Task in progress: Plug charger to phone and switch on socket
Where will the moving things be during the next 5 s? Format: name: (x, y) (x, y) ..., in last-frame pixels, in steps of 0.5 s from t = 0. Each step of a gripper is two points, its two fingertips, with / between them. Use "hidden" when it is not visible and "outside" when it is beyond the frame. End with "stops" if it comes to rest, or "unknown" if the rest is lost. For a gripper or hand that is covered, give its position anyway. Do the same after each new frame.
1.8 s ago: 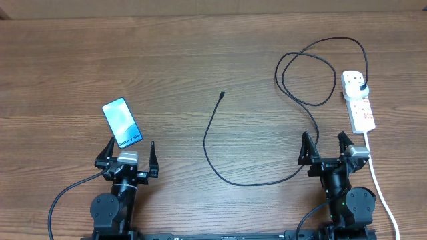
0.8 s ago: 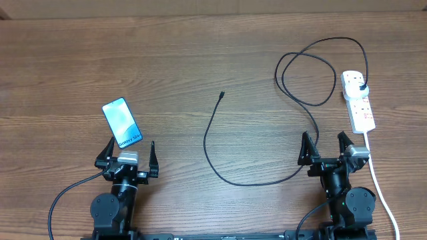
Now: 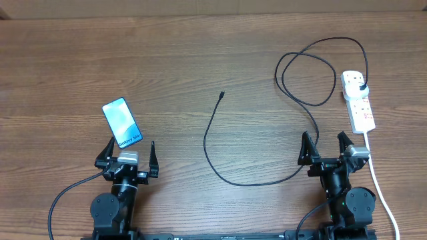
robot's left gripper: (115, 138)/(152, 142) (115, 138)/(152, 142) (115, 138)/(152, 142) (115, 138)/(152, 142) (115, 138)/(152, 142) (112, 139)/(149, 142) (110, 140)/(147, 141) (107, 142)/(144, 141) (106, 125)/(144, 124) (126, 123)/(160, 121) (134, 131)/(165, 127)

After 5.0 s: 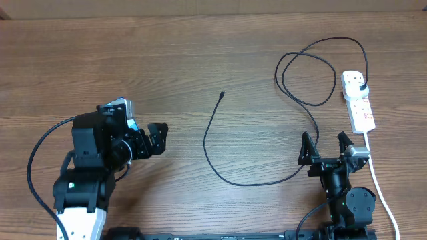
robot's left gripper: (134, 131)/(165, 127) (116, 125)/(148, 111) (107, 118)/(139, 103) (108, 118)/(140, 103) (107, 117)/(138, 102) (106, 112)/(136, 97) (109, 125)/(137, 111) (108, 131)/(134, 116) (109, 128)/(136, 115) (107, 130)/(134, 116) (107, 129)/(132, 116)

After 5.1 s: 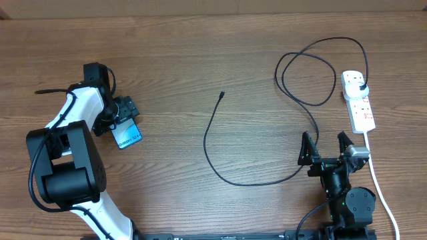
robot's left gripper: (107, 130)/(132, 116) (109, 130)/(131, 118) (112, 133)/(134, 121) (111, 133)/(135, 120) (111, 133)/(133, 121) (110, 133)/(133, 121) (106, 124)/(128, 112) (109, 136)/(136, 121) (110, 136)/(133, 122) (110, 135)/(132, 122) (119, 129)/(139, 115)

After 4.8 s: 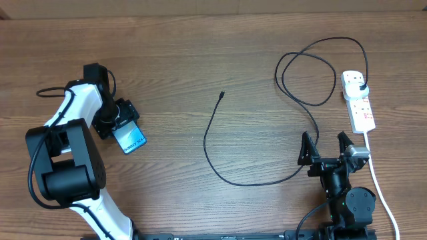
blue-screen smartphone: (123, 129) (133, 116) (161, 117) (184, 119) (186, 119) (194, 116) (200, 111) (207, 107) (211, 101) stops
robot's left gripper: (115, 134)/(135, 121) (127, 121)/(145, 107) (163, 119)/(182, 107) (176, 121)/(195, 111) (179, 122)/(197, 110) (190, 123)/(204, 106) (201, 121)/(209, 99) (207, 117)/(213, 93) (209, 111)/(213, 87) stops

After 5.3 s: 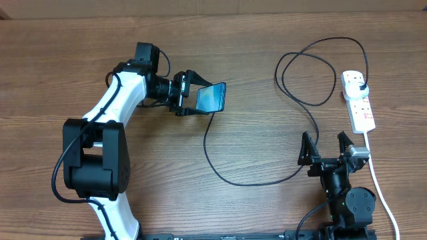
blue-screen smartphone: (210, 98) (210, 98) (208, 100) (206, 101) (205, 101) (204, 102) (204, 102) (203, 102) (203, 103) (205, 104) (207, 105)
robot's right gripper: (306, 134)/(339, 134) (306, 134)/(339, 134) (292, 142)/(321, 138) (289, 143)/(317, 137) (285, 135)/(312, 134) (283, 116)/(310, 124) (273, 104)/(295, 114) (243, 98)/(262, 106) (235, 96)/(255, 105) (221, 101)/(238, 107) (220, 103)/(229, 106)

